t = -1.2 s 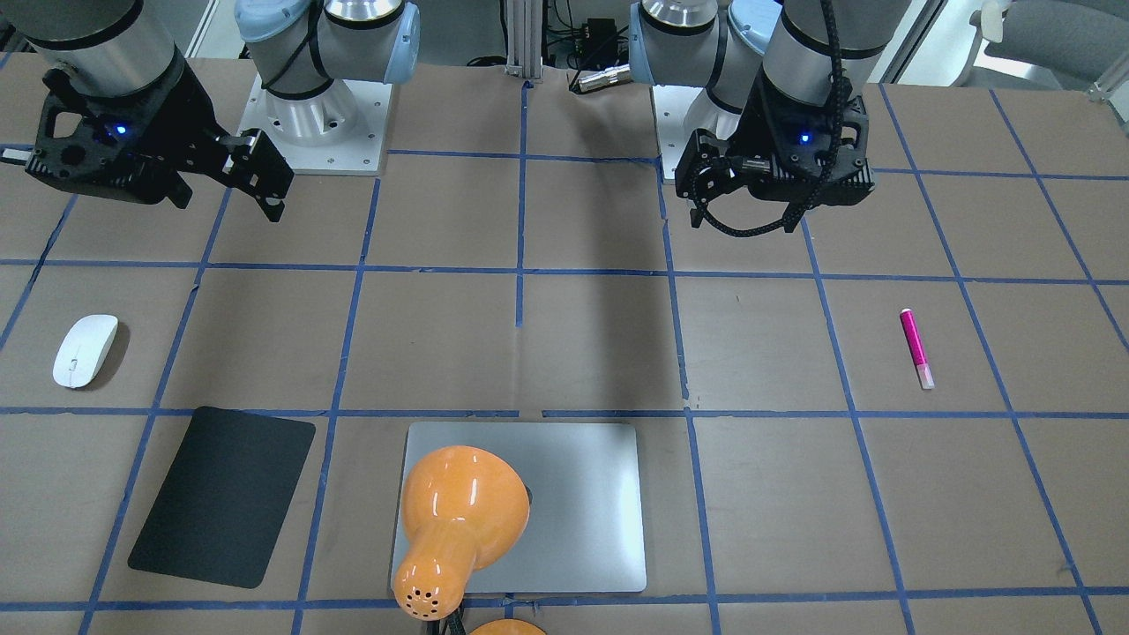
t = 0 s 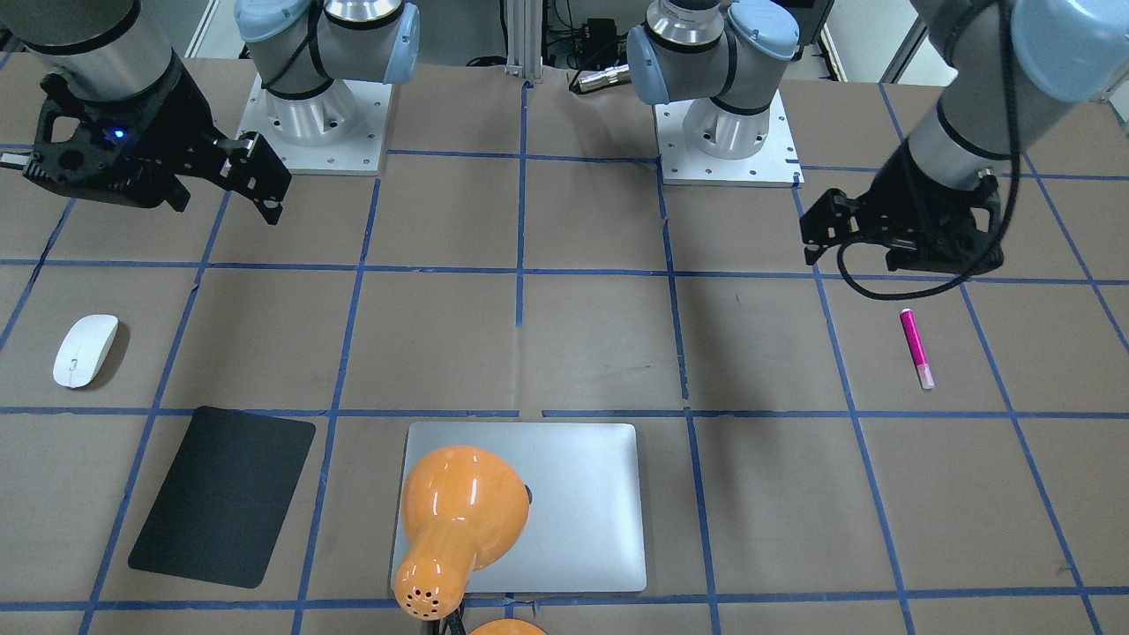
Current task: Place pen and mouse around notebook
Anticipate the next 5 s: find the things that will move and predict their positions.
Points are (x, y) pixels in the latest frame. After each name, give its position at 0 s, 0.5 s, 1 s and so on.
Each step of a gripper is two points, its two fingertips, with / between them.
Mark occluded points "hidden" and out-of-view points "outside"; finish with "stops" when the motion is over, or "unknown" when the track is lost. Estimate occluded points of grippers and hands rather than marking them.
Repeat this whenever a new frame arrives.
pink pen: (916, 349) (916, 349) (916, 349) (916, 349) (916, 349) (916, 349) (892, 330) (823, 312) (725, 310) (628, 309) (557, 338)
robot's left gripper: (883, 265)/(809, 259) (949, 312)/(884, 303) (953, 345)/(894, 338) (944, 359)/(892, 354) (930, 364)/(906, 362) (925, 364)/(910, 362) (907, 344)/(897, 345) (841, 313)/(832, 316) (737, 308)/(730, 315) (642, 308)/(639, 317) (572, 334)/(570, 344)
robot's right gripper: (274, 220)/(190, 208) (238, 238)/(158, 221) (151, 272)/(80, 244) (81, 298)/(7, 275) (67, 336)/outside (87, 345)/(18, 342) (94, 353)/(31, 352) (103, 356)/(42, 355) (113, 356)/(53, 356) (115, 358)/(57, 356) (113, 358)/(65, 357)

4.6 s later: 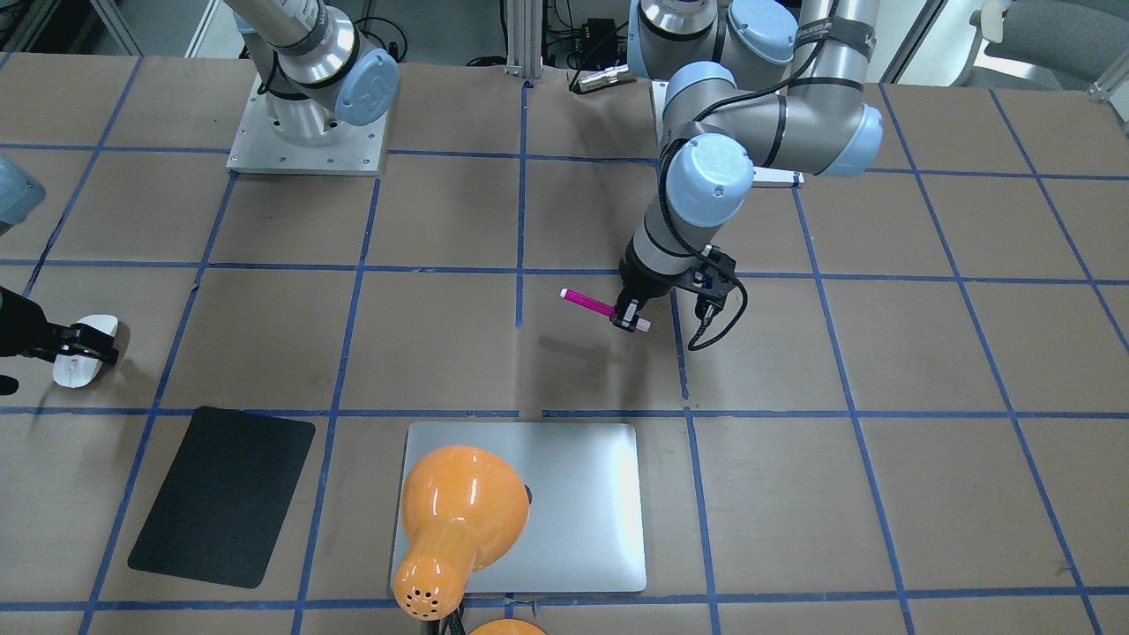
pink pen: (605, 309) (542, 348) (530, 355) (523, 358) stops
white computer mouse: (85, 349) (85, 349) (76, 355) (66, 360) (68, 376) (120, 431) (171, 486) (202, 513) (211, 509) stops
black mouse pad: (222, 496) (222, 496) (222, 496) (222, 496) (223, 495) (226, 494) (229, 493) (234, 489) (240, 484) stops
robot's left gripper: (622, 312)/(619, 321) (558, 344)/(556, 354) (534, 360)/(532, 370) (555, 343)/(542, 382) (624, 296)/(579, 338) (709, 258)/(640, 268) (756, 252)/(675, 251) stops
robot's right gripper: (115, 358)/(60, 357) (113, 358)/(65, 357) (106, 357)/(67, 356) (88, 357)/(46, 354) (89, 384)/(44, 379) (135, 446)/(90, 438) (193, 514)/(147, 505) (229, 517)/(186, 506) (243, 502)/(188, 488) (239, 500)/(173, 483) (212, 409)/(135, 389)

